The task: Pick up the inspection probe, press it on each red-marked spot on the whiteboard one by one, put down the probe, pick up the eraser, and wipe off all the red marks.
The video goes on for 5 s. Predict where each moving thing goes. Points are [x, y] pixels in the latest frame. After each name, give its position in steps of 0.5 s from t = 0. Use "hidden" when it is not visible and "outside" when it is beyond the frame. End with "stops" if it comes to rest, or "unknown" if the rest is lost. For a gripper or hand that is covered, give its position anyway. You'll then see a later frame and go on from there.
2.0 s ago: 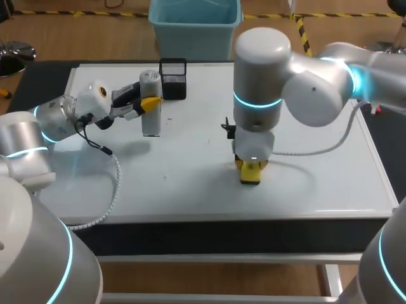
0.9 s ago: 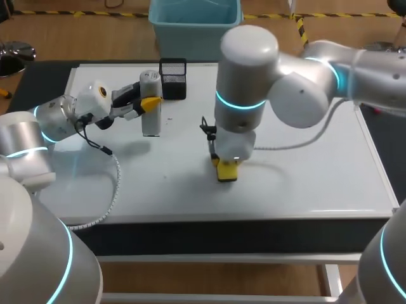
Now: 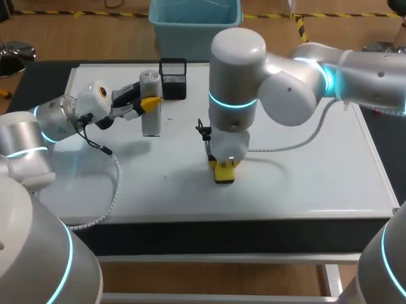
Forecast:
yellow whiteboard eraser: [225, 164] [240, 161] [256, 159] [266, 153] [275, 146] [284, 137] [293, 120] [298, 104] [284, 89] [271, 78] [263, 73]
robot's right gripper: [225, 166] [237, 164] [258, 161] [272, 148] [280, 139] [288, 139] [302, 119] [299, 103] [285, 87] [269, 75] [263, 73]

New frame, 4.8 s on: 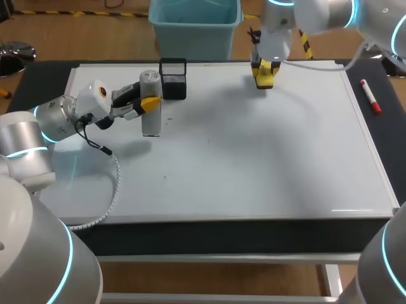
robot's right gripper: [265, 74] [261, 72] [261, 73] [259, 71] [259, 71] [259, 72] [259, 74] [262, 68] [291, 57] [319, 58] [338, 63]

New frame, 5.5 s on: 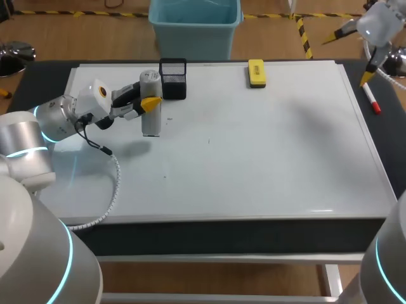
gray cylindrical inspection probe: [151, 104] [152, 95] [158, 71] [169, 47] [174, 38] [174, 38] [175, 42] [175, 49] [176, 56] [176, 61] [178, 64]
robot's left gripper: [155, 89] [155, 87] [160, 58] [176, 30] [178, 21] [179, 21] [179, 26] [181, 33] [182, 42] [181, 49] [183, 52]

